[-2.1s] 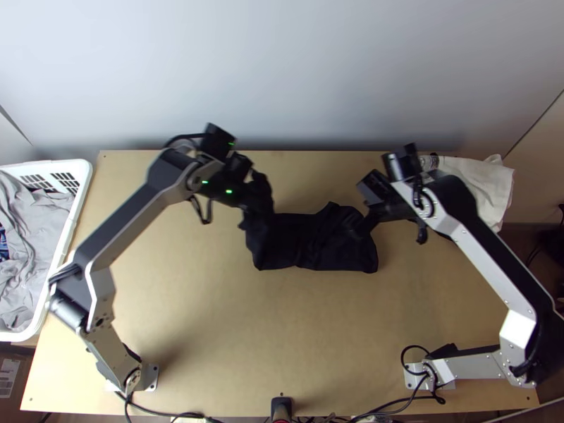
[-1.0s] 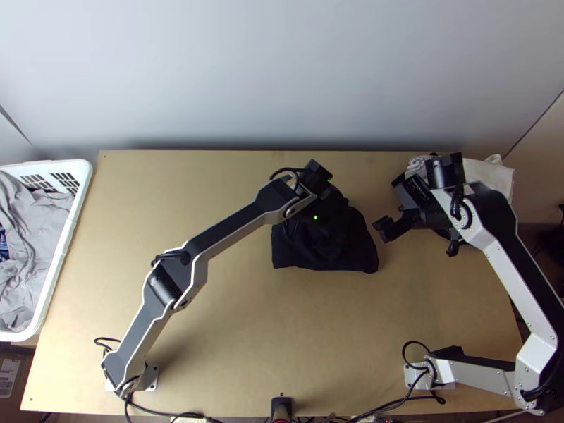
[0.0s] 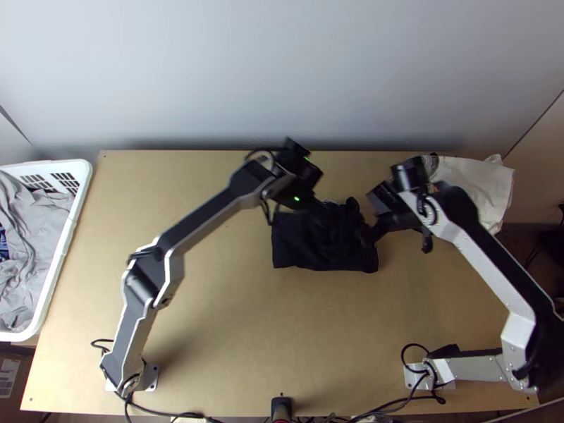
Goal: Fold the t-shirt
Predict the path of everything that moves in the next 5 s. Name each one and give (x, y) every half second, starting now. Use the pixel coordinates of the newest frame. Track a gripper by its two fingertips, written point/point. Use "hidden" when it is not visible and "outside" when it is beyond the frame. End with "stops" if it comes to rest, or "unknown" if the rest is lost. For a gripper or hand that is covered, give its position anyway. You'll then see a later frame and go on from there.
black t-shirt: (324, 239) (324, 240) (324, 240) (323, 240) (323, 240) (322, 239) (321, 237) (345, 215) (376, 189) (434, 167) (512, 149)
robot's left gripper: (317, 206)/(337, 221) (268, 201)/(289, 213) (248, 200)/(270, 211) (224, 204)/(247, 215) (195, 219)/(219, 230) (182, 228)/(206, 238) (179, 230)/(203, 240) (177, 230)/(202, 240) (177, 230)/(202, 240) (177, 235)/(201, 246) (172, 243)/(196, 254)
robot's right gripper: (350, 235)/(374, 215) (323, 252)/(342, 231) (352, 256)/(372, 235) (326, 270)/(340, 241) (314, 274)/(324, 243) (317, 272)/(325, 242) (320, 258)/(323, 246) (322, 233)/(324, 230) (358, 191)/(360, 188) (453, 145)/(457, 144) (536, 129)/(540, 129)

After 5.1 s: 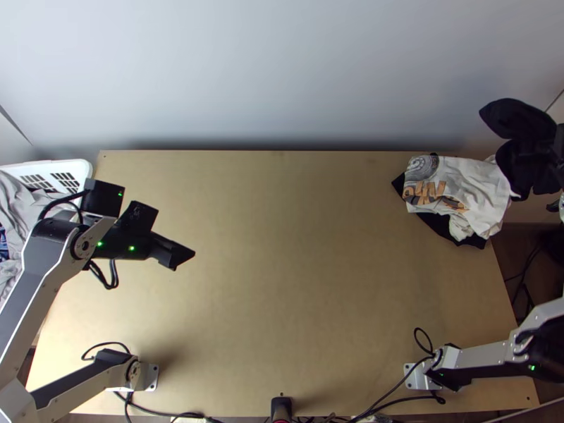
black t-shirt: (527, 145) (503, 157) (471, 166) (464, 182) (471, 189) stops
robot's left gripper: (170, 245)/(194, 256) (150, 255)/(175, 265) (145, 261)/(171, 271) (147, 263)/(172, 273) (148, 266)/(173, 276) (149, 265)/(174, 275) (149, 266)/(173, 276) (148, 269)/(173, 279) (147, 271)/(172, 281) (147, 267)/(172, 278) (147, 266)/(172, 278)
robot's right gripper: (540, 131)/(544, 130) (499, 150)/(502, 149) (464, 155)/(467, 154) (452, 189)/(456, 188) (447, 205)/(478, 202) (449, 183)/(483, 178) (447, 172)/(481, 167) (445, 172)/(476, 169) (439, 202)/(467, 202) (454, 187)/(485, 188) (465, 159)/(500, 159)

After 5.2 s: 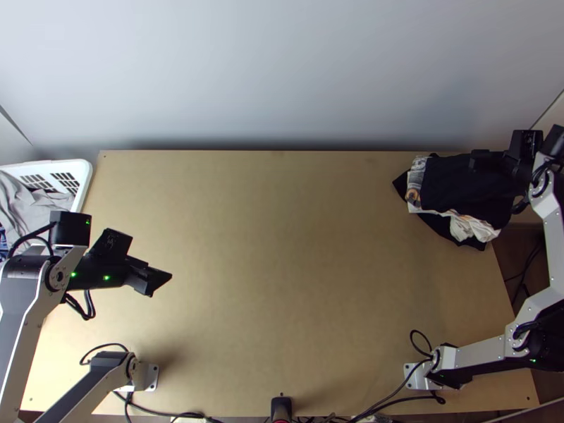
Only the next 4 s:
robot's left gripper: (146, 267)/(172, 279) (146, 267)/(171, 280) (145, 268)/(170, 281) (145, 268)/(171, 282) (140, 245)/(169, 257) (126, 245)/(159, 255) (122, 263)/(155, 268) (126, 270)/(158, 273) (127, 273)/(158, 276)
robot's right gripper: (469, 152)/(504, 152) (460, 154)/(490, 158) (474, 145)/(493, 154) (474, 149)/(499, 157) (456, 172)/(491, 170) (405, 232)/(441, 223) (409, 262)/(447, 257) (416, 264)/(454, 263) (438, 263)/(476, 270)

